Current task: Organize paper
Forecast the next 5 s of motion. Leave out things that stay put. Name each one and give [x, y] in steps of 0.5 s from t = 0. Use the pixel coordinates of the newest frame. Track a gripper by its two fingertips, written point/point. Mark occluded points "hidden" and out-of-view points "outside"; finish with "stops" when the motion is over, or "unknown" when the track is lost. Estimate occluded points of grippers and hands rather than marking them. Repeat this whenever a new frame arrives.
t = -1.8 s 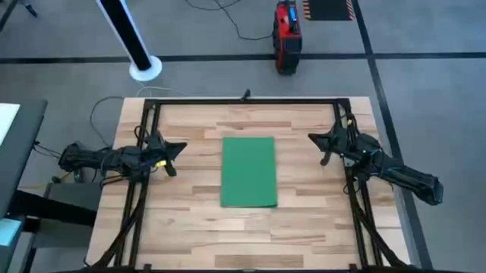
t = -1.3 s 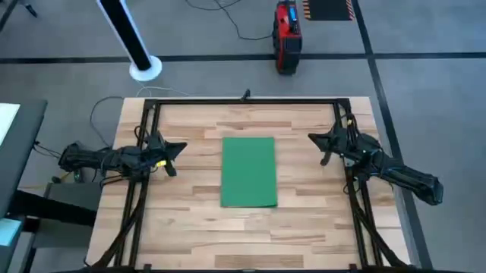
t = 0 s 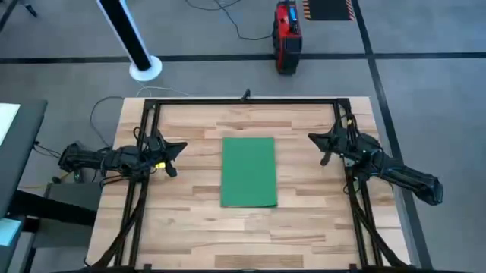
green paper sheet: [248, 171] [248, 171] [248, 171] [248, 171] [248, 171] [248, 171] [248, 171] [248, 171] [248, 171] [257, 168] [269, 164]
left gripper: [188, 143]/[188, 145] [189, 145]/[189, 148] [196, 149]/[196, 151] [214, 153]/[214, 156] [233, 157]/[233, 160] [246, 161]/[246, 163] [242, 163]/[242, 165] [239, 163]/[239, 165] [239, 162]/[239, 165] [248, 159]/[248, 162] [259, 155]/[259, 158]
right gripper: [308, 134]/[308, 136] [309, 134]/[309, 136] [309, 134]/[309, 136] [309, 134]/[309, 136] [309, 135]/[309, 137] [308, 136]/[308, 138] [309, 132]/[309, 135] [307, 129]/[307, 131] [295, 133]/[295, 136] stops

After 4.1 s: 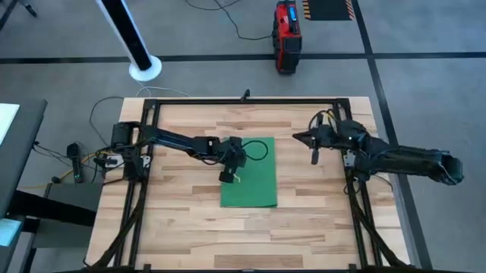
green paper sheet: [248, 171] [260, 167] [271, 163] [282, 161] [286, 159] stops
left gripper: [239, 162]/[239, 165] [250, 158]/[250, 161] [261, 155]/[261, 157] [272, 153]/[272, 155] [276, 151]/[276, 153] [279, 150]/[279, 152] [283, 150]/[283, 152] [291, 150]/[290, 152] [292, 159]/[291, 162] [287, 160]/[287, 163] [267, 165]/[267, 167]
right gripper: [292, 134]/[292, 136] [292, 134]/[292, 136] [291, 134]/[291, 136] [291, 134]/[291, 136] [291, 134]/[291, 136] [294, 136]/[294, 138] [299, 138]/[299, 140] [307, 137]/[307, 139] stops

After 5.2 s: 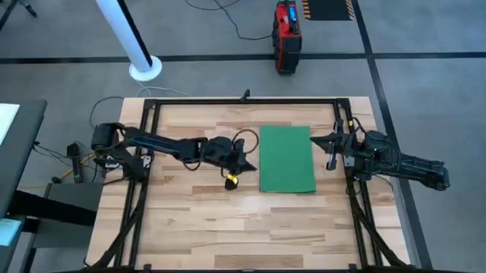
green paper sheet: [286, 159] [286, 159] [286, 159] [286, 159] [286, 159] [286, 159] [287, 158] [288, 155] [289, 154] [275, 147] [254, 139]
left gripper: [257, 168]/[256, 171] [252, 177]/[251, 179] [257, 180]/[255, 185] [260, 183]/[258, 189] [261, 183]/[259, 189] [261, 183]/[259, 190] [262, 185]/[261, 191] [264, 185]/[263, 188] [264, 184]/[264, 186] [252, 176]/[251, 178] [234, 168]/[233, 171]

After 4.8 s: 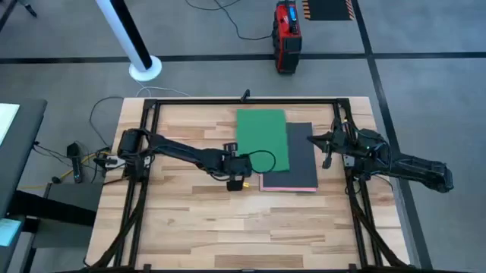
green paper sheet: [262, 140] [243, 139] [224, 138] [216, 137] [216, 137] [216, 137] [216, 137] [213, 138] [206, 141] [199, 143] [193, 145]
left gripper: [240, 168]/[239, 171] [224, 168]/[223, 171] [208, 168]/[208, 171] [202, 168]/[201, 173] [202, 166]/[200, 171] [203, 158]/[202, 160] [209, 153]/[208, 155] [207, 155]/[206, 158] [200, 158]/[199, 160] [193, 160]/[192, 162] [189, 161]/[188, 163]

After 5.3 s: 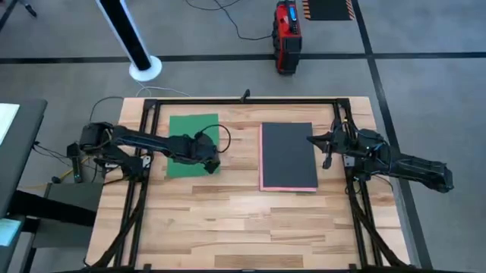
green paper sheet: [193, 145] [193, 145] [190, 144] [185, 141] stops
left gripper: [194, 158]/[193, 160] [194, 166]/[194, 168] [190, 166]/[189, 168] [185, 163]/[184, 165] [184, 160]/[184, 163] [185, 159]/[184, 161] [183, 156]/[183, 158] [183, 154]/[182, 156] stops

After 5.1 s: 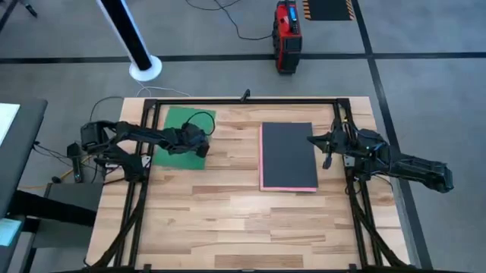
left gripper: [183, 149]/[182, 152] [185, 146]/[184, 148] [185, 145]/[185, 147] [184, 144]/[183, 146] [183, 144]/[182, 146] [182, 143]/[181, 145] [182, 142]/[181, 144] stops

